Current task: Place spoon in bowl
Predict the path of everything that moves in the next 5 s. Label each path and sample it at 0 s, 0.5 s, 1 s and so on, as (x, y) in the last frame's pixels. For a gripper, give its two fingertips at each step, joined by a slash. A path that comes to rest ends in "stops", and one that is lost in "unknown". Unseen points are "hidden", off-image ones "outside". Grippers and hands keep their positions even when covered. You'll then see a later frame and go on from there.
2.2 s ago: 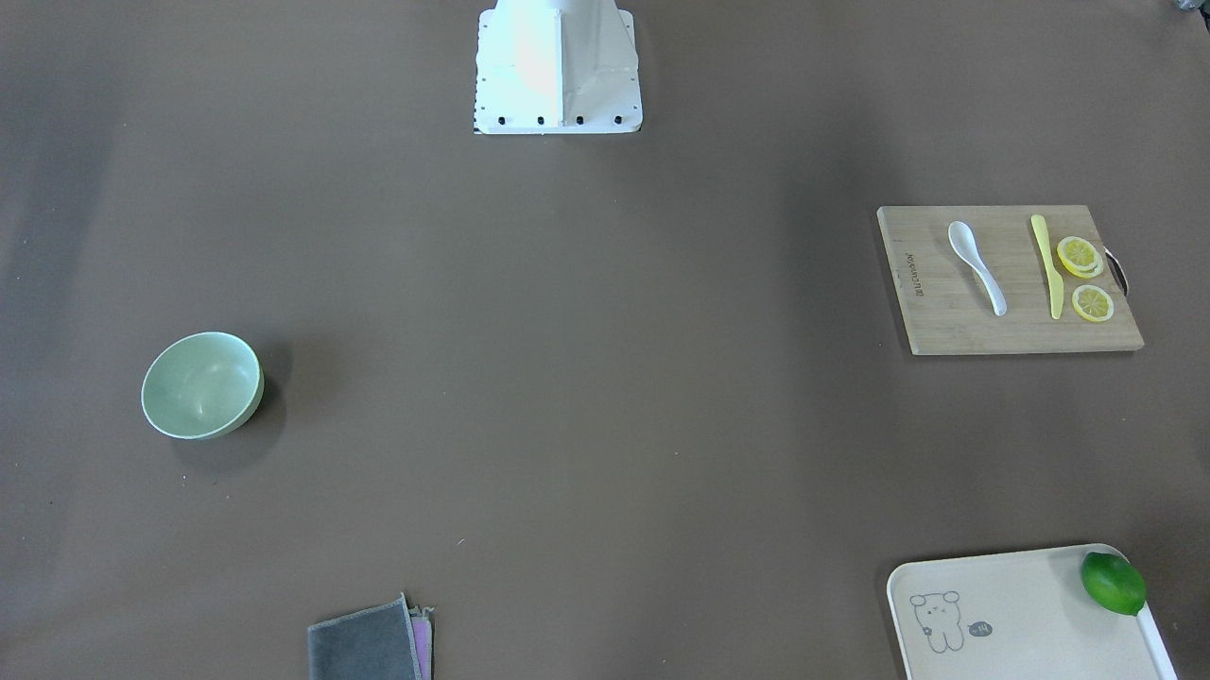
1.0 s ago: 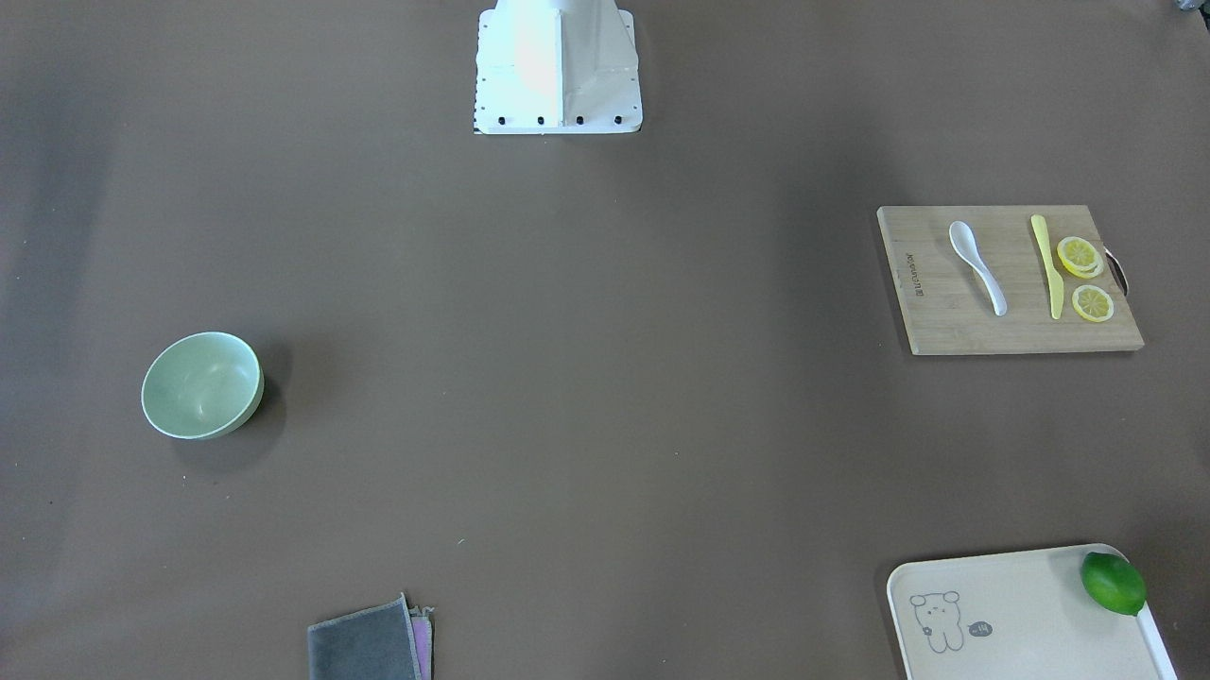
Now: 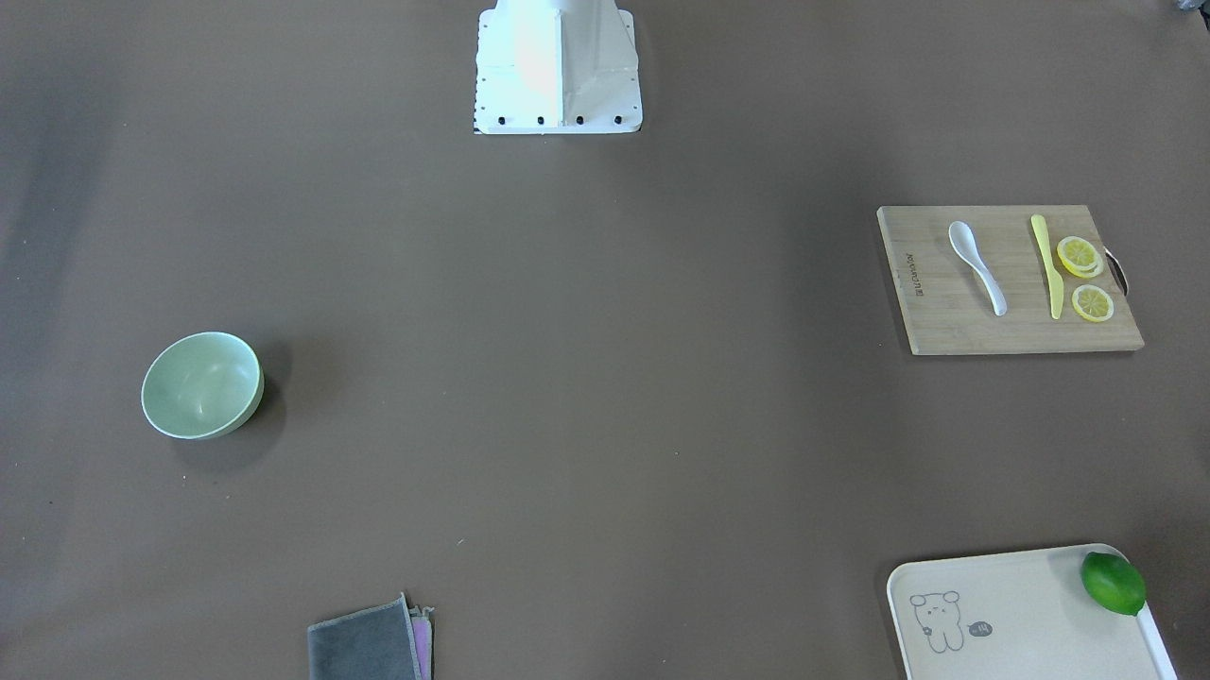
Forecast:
pale green bowl: (202, 385) (202, 385) (202, 385) (202, 385) (214, 383) (227, 381) (287, 380) (415, 374) (508, 353) (601, 332) (600, 332)
robot's left gripper: outside outside outside outside/(1172, 300) outside/(1164, 300) outside/(1162, 299) outside/(1160, 299) outside/(1157, 299) outside/(1148, 300) outside/(1137, 301) (1142, 319)/(1075, 301)
robot's right gripper: outside outside outside (96, 391)/(23, 388) (173, 393)/(118, 392) (187, 386)/(158, 384) (237, 391)/(234, 391) (408, 371)/(405, 370) (547, 327)/(544, 326) (580, 325)/(556, 318) (523, 364)/(454, 349)

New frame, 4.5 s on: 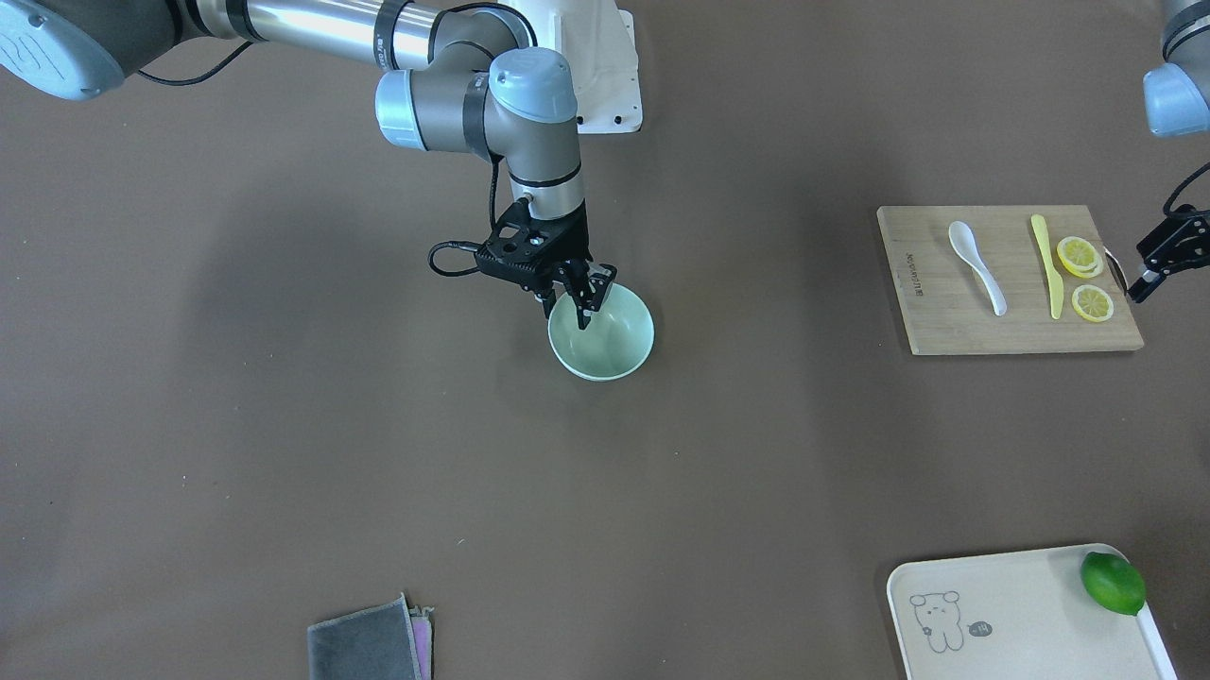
white spoon: (976, 264) (976, 264) (976, 264) (976, 264) (976, 264) (976, 264) (976, 264) (969, 266) (943, 274) (870, 296) (768, 325)
robot's left gripper: outside/(1137, 301) (1142, 319)/(1075, 301) (1047, 280)/(1000, 274) (1005, 264)/(959, 267) (1018, 262)/(975, 269) (1002, 272)/(976, 277) (992, 278)/(976, 281) (984, 284)/(972, 286) (963, 288)/(953, 289) (904, 315)/(895, 315) (760, 343)/(751, 343)
robot's right gripper: (580, 325)/(556, 318) (523, 364)/(454, 349) (209, 424)/(125, 424) outside outside outside outside outside outside outside outside

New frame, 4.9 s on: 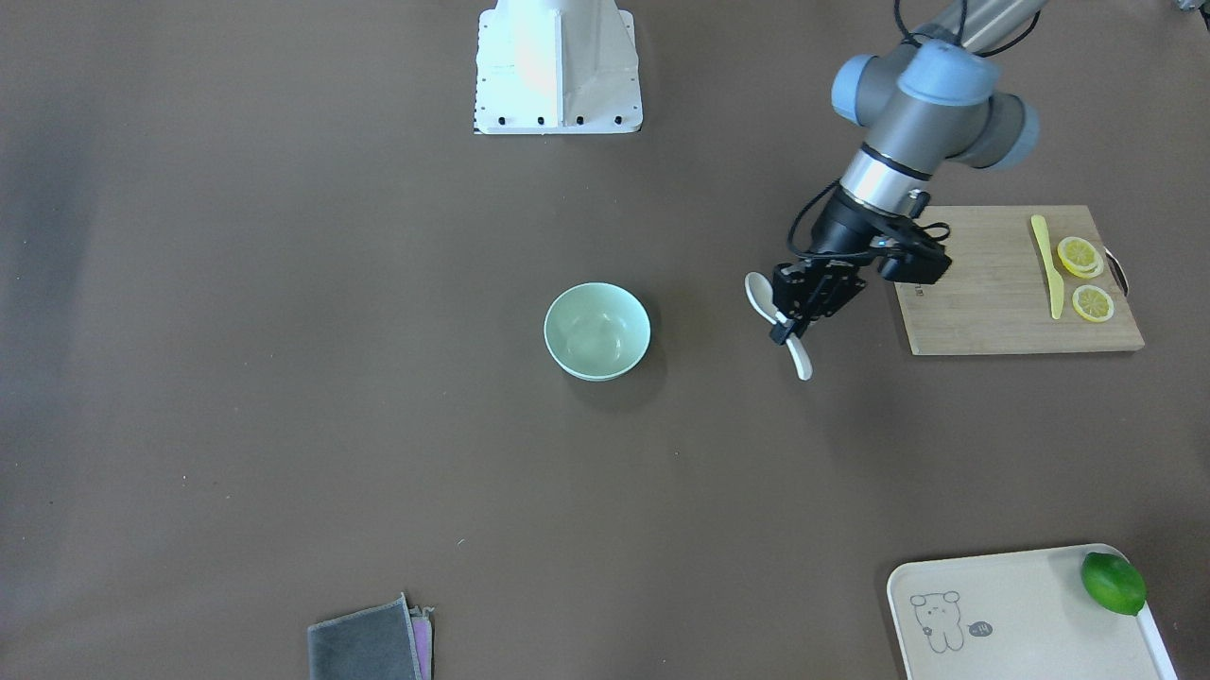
white spoon: (777, 323) (717, 336) (656, 349) (607, 359) stops
robot's left gripper: (789, 342)/(780, 342) (637, 340)/(626, 340) (613, 335)/(594, 336) (652, 307)/(595, 304) (791, 285)/(726, 281) (1086, 260)/(1007, 245) outside/(1202, 226) outside outside outside outside

